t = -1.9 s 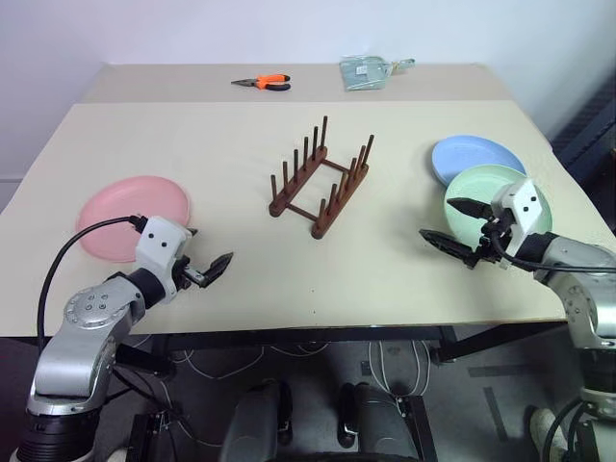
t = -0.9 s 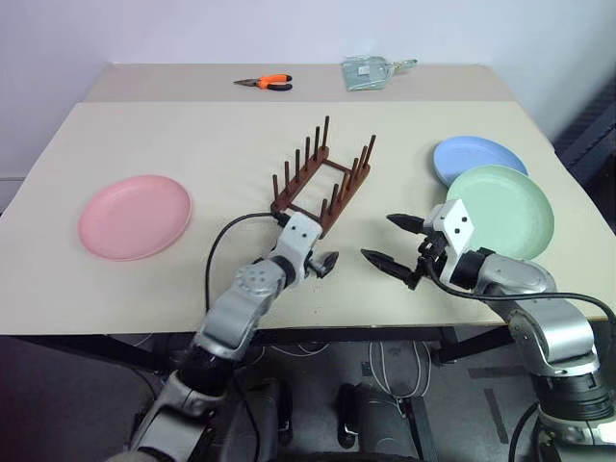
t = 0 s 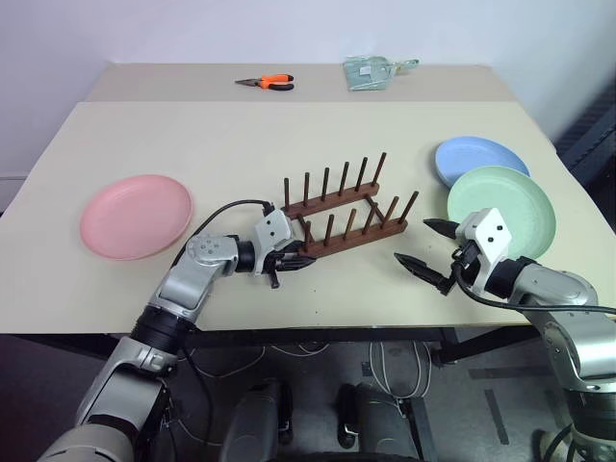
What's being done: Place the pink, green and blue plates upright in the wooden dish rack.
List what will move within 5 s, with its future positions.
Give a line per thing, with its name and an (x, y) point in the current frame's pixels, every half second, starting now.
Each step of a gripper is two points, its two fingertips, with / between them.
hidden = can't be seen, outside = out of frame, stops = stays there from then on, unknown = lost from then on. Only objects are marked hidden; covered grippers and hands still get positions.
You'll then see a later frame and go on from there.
wooden dish rack: (346, 211) (348, 209) (345, 194) (344, 189) stops
pink plate: (135, 218) (135, 218) (135, 218) (135, 218) (135, 218) (215, 124) (286, 105) (322, 83) (393, 78) (404, 113) (423, 148)
left gripper: (306, 244)/(317, 259) (292, 264)/(301, 278) (277, 228)/(306, 243) (125, 187)/(160, 178) (107, 224)/(118, 225) (162, 116)/(167, 123) (225, 86)/(230, 93) (151, 46)/(186, 25) (228, 187)/(254, 202) (273, 238)/(294, 268) (282, 245)/(301, 275)
right gripper: (423, 220)/(394, 253) (400, 248)/(393, 257) (386, 226)/(382, 230) (372, 230)/(358, 260) (359, 228)/(341, 267) (325, 173)/(304, 227) (302, 146)/(291, 199) (321, 133)/(317, 149) (393, 101)/(390, 106) (405, 115)/(403, 119) (477, 125)/(453, 141)

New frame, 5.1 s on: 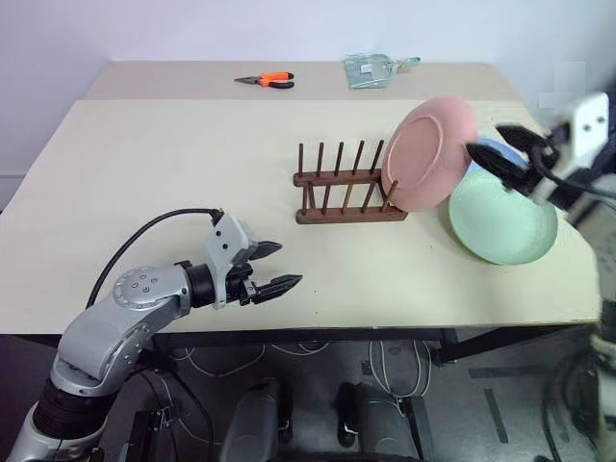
green plate: (495, 211) (495, 211) (499, 201) (599, 8) (345, 67) (352, 118) (354, 151) stops
blue plate: (479, 166) (479, 166) (493, 155) (480, 167) (480, 167) (480, 167) (480, 167) (480, 167) (497, 148) (582, 53) (468, 48)
left gripper: (283, 245)/(302, 276) (295, 246)/(312, 277) (293, 248)/(311, 279) (293, 245)/(311, 276) (292, 244)/(310, 275) (288, 243)/(308, 273) (288, 242)/(307, 273) (290, 241)/(309, 271) (288, 244)/(306, 274) (285, 245)/(304, 275) (265, 244)/(284, 272)
right gripper: (496, 126)/(466, 145) (463, 217)/(441, 237) (468, 218)/(462, 224) (576, 34)/(552, 40) (344, 53)/(342, 57) (364, 83)/(356, 93) (437, 86)/(403, 117) (482, 168)/(453, 190) (478, 166)/(464, 174) (548, 85)/(538, 92) (456, 34)/(450, 36)

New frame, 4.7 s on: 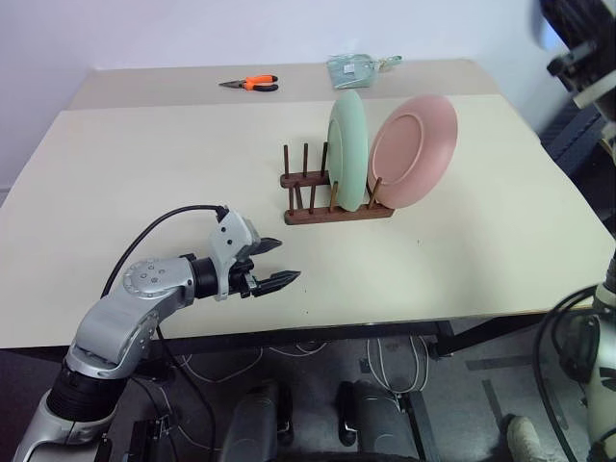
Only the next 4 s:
green plate: (354, 151) (354, 151) (360, 151) (372, 154) (380, 158) (373, 156) (360, 152) stops
blue plate: (568, 12) (401, 72) (304, 124) (309, 150) stops
left gripper: (283, 243)/(301, 272) (252, 244)/(272, 271) (235, 245)/(255, 270) (236, 248)/(257, 273) (262, 252)/(280, 281) (301, 253)/(318, 287) (305, 257)/(322, 291) (302, 259)/(319, 292) (292, 254)/(310, 285)
right gripper: (547, 0)/(539, 0) (395, 57)/(391, 60) (303, 101)/(301, 105) (347, 115)/(333, 137) (409, 145)/(387, 177) (392, 186)/(389, 192) (433, 162)/(429, 168) (502, 154)/(497, 159) (479, 181)/(475, 186)

